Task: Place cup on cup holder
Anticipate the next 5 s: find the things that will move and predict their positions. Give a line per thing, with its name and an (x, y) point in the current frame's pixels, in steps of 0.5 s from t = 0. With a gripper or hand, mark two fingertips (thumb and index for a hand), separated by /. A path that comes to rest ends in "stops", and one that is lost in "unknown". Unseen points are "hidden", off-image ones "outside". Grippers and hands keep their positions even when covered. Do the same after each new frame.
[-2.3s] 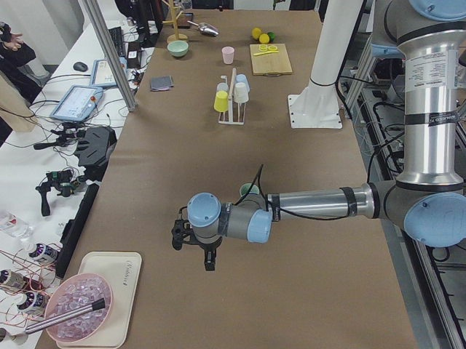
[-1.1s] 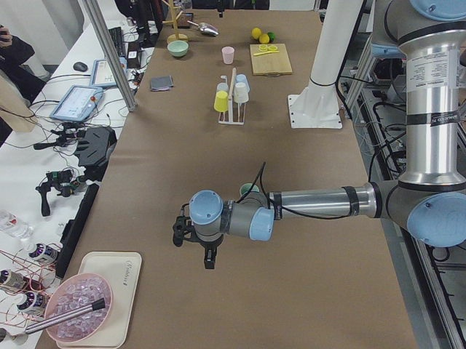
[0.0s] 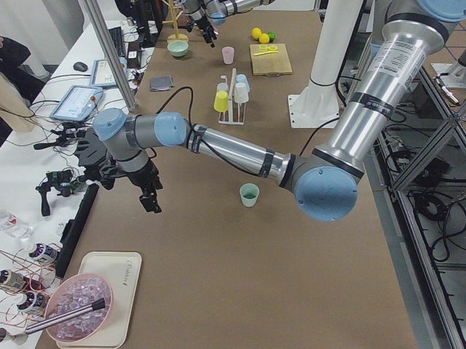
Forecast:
green cup: (249, 195) (249, 195) (249, 195) (249, 195) (249, 195) (250, 195) (251, 196) (257, 195) stops
hand on the right: outside (78, 9)/(75, 15) (80, 30)/(79, 36) (83, 54)/(83, 60) (85, 63)/(84, 70) stops
robot's left gripper: (159, 212)/(161, 190) (169, 208)/(170, 189) (194, 200)/(193, 183) (216, 197)/(214, 181) (233, 199)/(231, 183) (240, 202)/(238, 186) (247, 206)/(245, 191) (251, 205)/(249, 194) (251, 198)/(251, 198) (251, 200)/(250, 195) (248, 206)/(245, 189)
robot's right gripper: (213, 48)/(215, 40) (215, 52)/(216, 45) (218, 55)/(219, 48) (220, 57)/(222, 49) (223, 60)/(225, 52) (224, 60)/(225, 53) (225, 61)/(226, 53) stops

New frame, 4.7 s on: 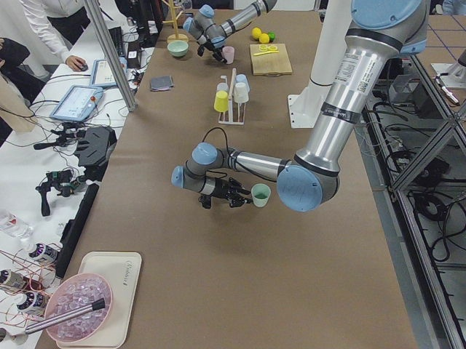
green cup: (261, 195) (261, 195) (261, 195) (262, 194) (264, 193) (252, 189) (227, 183) (201, 172) (174, 150) (147, 128) (158, 103)
pink cup: (228, 55) (228, 55) (228, 55) (220, 52) (211, 49) (206, 45) (207, 39) (207, 36) (208, 42) (209, 47) (213, 52)
hand on the right: (85, 63)/(84, 70) (85, 63)/(84, 70) (85, 63)/(84, 70) (85, 63)/(84, 70) (85, 63)/(84, 70) (85, 63)/(84, 70) (85, 63)/(84, 70) (85, 63)/(84, 70) (85, 63)/(84, 70) (85, 63)/(84, 70) (94, 53)/(95, 59)
robot's left gripper: (250, 203)/(249, 193) (248, 205)/(245, 189) (256, 205)/(253, 189) (264, 207)/(261, 191) (269, 205)/(265, 193) (265, 203)/(261, 191) (241, 197)/(236, 184) (198, 190)/(195, 176) (160, 183)/(159, 168) (136, 145)/(139, 130) (145, 107)/(152, 94)
robot's right gripper: (226, 63)/(228, 56) (228, 62)/(229, 56) (226, 62)/(228, 57) (218, 57)/(218, 54) (207, 53)/(206, 53) (205, 48)/(202, 52) (208, 41)/(201, 48) (210, 34)/(200, 40) (212, 39)/(201, 43) (215, 45)/(203, 47) (219, 51)/(207, 53)

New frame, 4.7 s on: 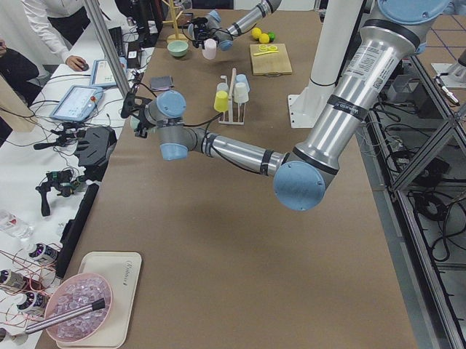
green cup: (138, 121) (166, 95) (194, 68) (215, 67) (228, 74) (235, 82) (238, 91) (242, 101) stops
pink cup: (210, 49) (214, 53) (218, 58) (220, 61) (221, 64) (221, 68) (222, 74) (223, 79) stops
hand on the right: (85, 63)/(84, 70) (98, 49)/(100, 54) (111, 34)/(116, 38) (114, 31)/(120, 33) (105, 34)/(109, 37) (95, 42)/(97, 46) (90, 52)/(91, 58) (85, 63)/(85, 69) stops
robot's left gripper: (136, 132)/(140, 117) (152, 96)/(160, 83) (184, 66)/(193, 55) (212, 71)/(221, 62) (224, 75)/(232, 65) (227, 85)/(235, 76) (228, 91)/(235, 81) (228, 89)/(236, 79) (226, 87)/(237, 73) (199, 82)/(210, 69) (154, 100)/(164, 88)
robot's right gripper: (216, 46)/(204, 48) (220, 53)/(209, 55) (226, 60)/(215, 62) (227, 61)/(216, 63) (227, 62)/(215, 63) (228, 63)/(216, 64) (229, 64)/(216, 65) (230, 63)/(214, 65) (223, 55)/(207, 59) (209, 44)/(196, 56) (199, 40)/(197, 57)

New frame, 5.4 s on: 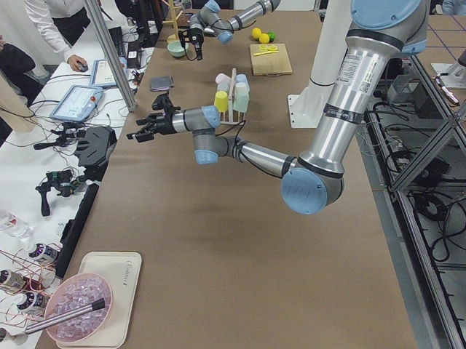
hand on the left: (1, 42)/(4, 47) (2, 42)/(5, 46) (2, 41)/(6, 45) (3, 39)/(7, 44) (6, 35)/(10, 41) (9, 31)/(12, 38) (12, 31)/(16, 38) (23, 54)/(28, 60) (34, 80)/(40, 86) outside outside
hand on the right: (85, 63)/(84, 70) (85, 63)/(84, 70) (85, 63)/(84, 70) (85, 63)/(84, 70) (85, 63)/(83, 70) (85, 63)/(83, 70) (83, 31)/(84, 38) outside outside outside outside
robot's left gripper: (127, 137)/(135, 125) (115, 193)/(124, 178) (124, 238)/(134, 219) (156, 265)/(167, 243) (196, 262)/(203, 239) (224, 258)/(226, 233) (242, 266)/(244, 240) (243, 276)/(246, 250) (234, 263)/(233, 237) (220, 259)/(220, 234) (211, 252)/(213, 226)
robot's right gripper: (194, 45)/(199, 60) (202, 55)/(212, 62) (220, 60)/(226, 60) (225, 52)/(223, 48) (223, 33)/(220, 29) (223, 21)/(221, 17) (223, 15)/(223, 9) stops

